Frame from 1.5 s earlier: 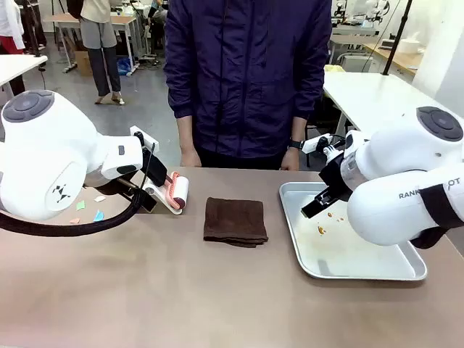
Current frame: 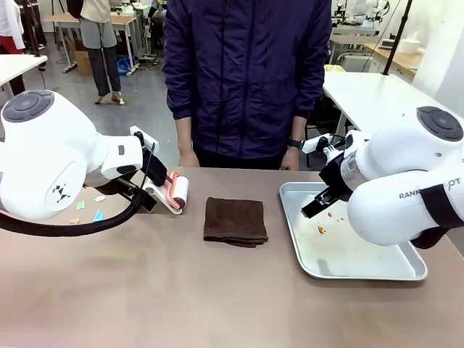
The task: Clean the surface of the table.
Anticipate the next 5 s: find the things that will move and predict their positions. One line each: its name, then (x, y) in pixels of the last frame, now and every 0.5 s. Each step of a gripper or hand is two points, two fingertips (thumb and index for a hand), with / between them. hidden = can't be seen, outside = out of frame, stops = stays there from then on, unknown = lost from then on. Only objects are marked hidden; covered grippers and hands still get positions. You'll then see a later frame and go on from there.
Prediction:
robot's left gripper: (151, 209)/(126, 193) (151, 223)/(125, 210) (105, 209)/(90, 212) outside outside outside outside (19, 145)/(15, 173) (88, 131)/(70, 156) (100, 152)/(74, 169) (90, 149)/(67, 165)
robot's right gripper: (327, 196)/(304, 212) (333, 214)/(308, 225) (352, 225)/(335, 216) (443, 207)/(445, 179) outside outside outside (452, 193)/(448, 162) (363, 181)/(344, 155) (295, 214)/(266, 198) (283, 229)/(252, 218)

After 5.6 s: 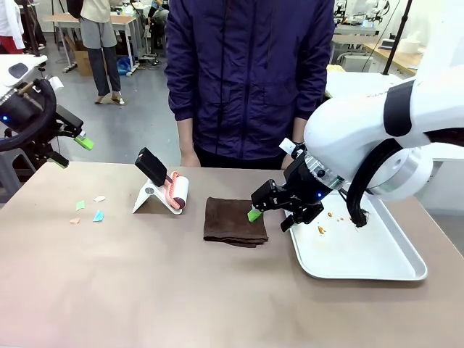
robot's left gripper: (91, 149)/(69, 165) (91, 149)/(69, 165) (102, 138)/(81, 155) (142, 148)/(119, 162) (146, 159)/(122, 171) (156, 154)/(132, 168) (157, 156)/(134, 169) (158, 155)/(135, 169) (155, 165)/(148, 169) stops
robot's right gripper: (281, 229)/(251, 218) (281, 229)/(251, 218) (278, 223)/(247, 212) (263, 207)/(232, 199) (265, 212)/(236, 205) (265, 217)/(235, 210) (272, 219)/(241, 217) (267, 220)/(236, 218) (254, 222)/(249, 222) (255, 221)/(245, 220) (250, 221)/(247, 221)

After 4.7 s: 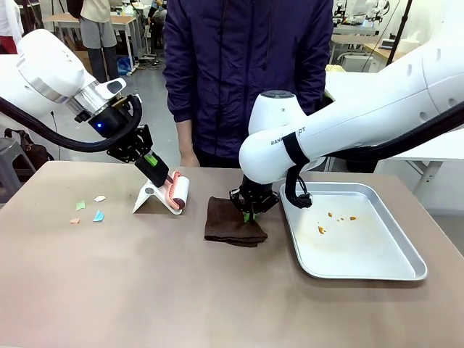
lint roller with black handle: (165, 181) (166, 180) (173, 176) (115, 162) (57, 148) (14, 143) (1, 148) stops
brown cloth: (234, 222) (233, 222) (224, 218) (267, 205) (310, 191) (369, 189) (425, 203) (435, 208) (432, 207) stops
hand on the right: outside outside outside outside outside (278, 171)/(284, 180) (276, 170)/(282, 179) (276, 169)/(280, 178) (277, 162)/(280, 171) (290, 134)/(288, 142) (301, 134)/(325, 148)
robot's left gripper: (156, 165)/(150, 168) (156, 164)/(151, 167) (161, 160)/(156, 165) (135, 135)/(132, 142) (42, 117)/(43, 126) outside outside stops
robot's right gripper: (251, 221)/(247, 220) (249, 221)/(246, 220) (234, 206)/(232, 205) (233, 184)/(231, 182) (284, 194)/(283, 191) (384, 172)/(384, 169) (446, 190)/(447, 187) stops

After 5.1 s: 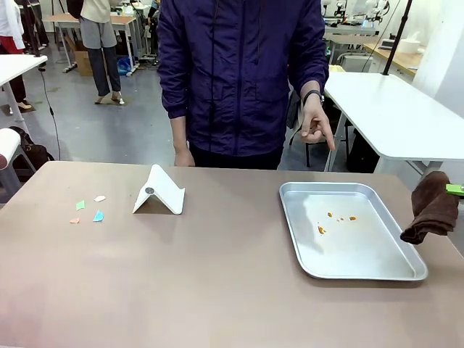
brown cloth: (431, 207) (431, 207) (410, 198) (389, 200) (366, 215) (353, 220) (336, 221) (331, 224) (337, 224) (350, 220) (356, 212)
hand on the left: (194, 168)/(187, 178) (195, 170)/(188, 179) (195, 170)/(188, 180) (195, 170)/(188, 180) (194, 171)/(187, 180) (191, 171)/(185, 181) (183, 174)/(177, 183) (180, 179)/(173, 188) (191, 178)/(185, 187) (213, 173)/(206, 183) (212, 171)/(206, 180)
hand on the right: (303, 135)/(334, 150) (304, 136)/(335, 152) (302, 140)/(331, 158) (301, 143)/(327, 162) (297, 142)/(319, 159) (288, 139)/(283, 146) (277, 169)/(282, 174) (279, 171)/(284, 179) (286, 173)/(291, 182) (296, 174)/(301, 183) (299, 176)/(304, 185)
robot's right gripper: (445, 193)/(446, 190) (442, 192)/(442, 189) (416, 176)/(415, 174) (392, 190)/(390, 190) (365, 205)/(363, 204) (339, 211)/(337, 210) (319, 215)/(317, 215) (314, 227)/(312, 227) (325, 222)/(323, 222) (341, 219)/(339, 219) (342, 206)/(340, 204)

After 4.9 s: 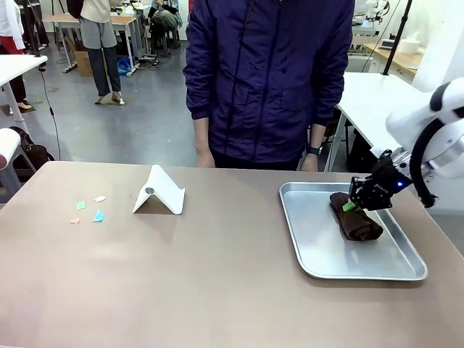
lint roller with black handle: (1, 148) (1, 148) (1, 148) (1, 148) (1, 148) (1, 148) (1, 148) (1, 148) (4, 164) (19, 192) (30, 202)
brown cloth: (356, 218) (356, 189) (376, 167) (410, 173) (435, 181) stops
hand on the left: (214, 170)/(207, 180) (206, 172)/(200, 181) (201, 173)/(194, 182) stops
hand on the right: (301, 176)/(306, 186) (290, 175)/(296, 185) (282, 175)/(288, 185) (282, 176)/(288, 186) (283, 177)/(289, 186) (283, 177)/(289, 186) (282, 176)/(288, 186) stops
robot's left gripper: outside outside outside outside outside outside outside outside outside outside (1, 197)/outside
robot's right gripper: (346, 211)/(344, 210) (336, 182)/(336, 179) (394, 147)/(396, 143) (445, 158)/(447, 155) (449, 165)/(451, 162) stops

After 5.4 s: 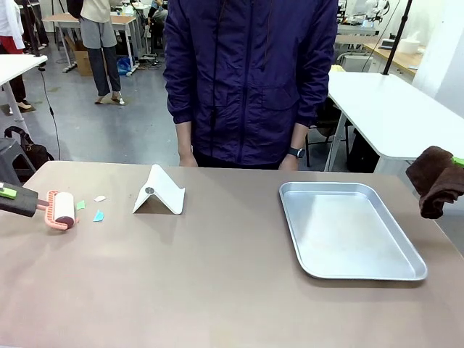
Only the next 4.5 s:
lint roller with black handle: (38, 205) (56, 203) (73, 200) (79, 199) (79, 199) (39, 195) (4, 191) (7, 190) stops
green paper scrap: (80, 205) (87, 199) (94, 192) (102, 189) (105, 187) (62, 180) (12, 171) (18, 171) stops
pink paper scrap: (75, 221) hidden hidden hidden (113, 205) (67, 200) (13, 193) (18, 193) stops
robot's left gripper: (14, 196)/(10, 202) (35, 194)/(31, 200) (54, 193)/(49, 198) (72, 191)/(67, 196) (63, 194)/(58, 200) outside outside outside stops

